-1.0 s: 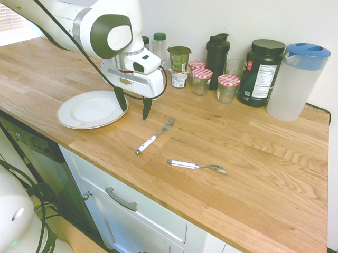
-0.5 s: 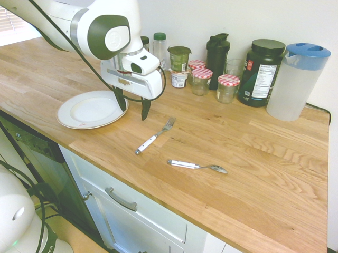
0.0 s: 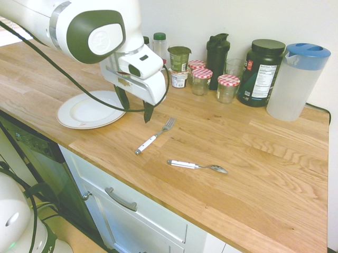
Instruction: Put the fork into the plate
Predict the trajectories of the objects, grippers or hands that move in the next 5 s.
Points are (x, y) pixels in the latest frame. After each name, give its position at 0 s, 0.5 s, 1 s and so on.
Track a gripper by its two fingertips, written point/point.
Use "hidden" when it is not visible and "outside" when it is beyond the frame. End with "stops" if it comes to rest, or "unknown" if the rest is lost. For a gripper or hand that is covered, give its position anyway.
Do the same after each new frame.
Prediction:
fork with white handle: (155, 136) (155, 136) (155, 136) (155, 136) (154, 136) (153, 136) (153, 135) (151, 122) (126, 106) (111, 99) (106, 101)
gripper: (148, 119)/(129, 108) (159, 133)/(140, 119) (158, 141)/(140, 128) (157, 143)/(139, 130) (155, 142)/(140, 131) (151, 140)/(145, 135) (149, 138)/(148, 136) (150, 127)/(148, 125) (121, 109)/(119, 108) (108, 100)/(106, 99) (102, 102)/(101, 101)

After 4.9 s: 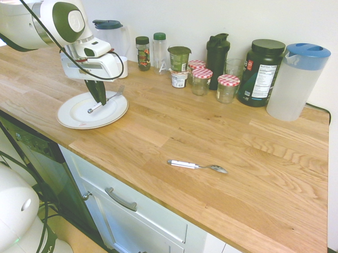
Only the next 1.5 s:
fork with white handle: (107, 100) (103, 103) (99, 105) (99, 105)
gripper: (103, 101)/(101, 101) (97, 106)/(95, 106) (96, 108)/(94, 107) (94, 108)/(93, 108)

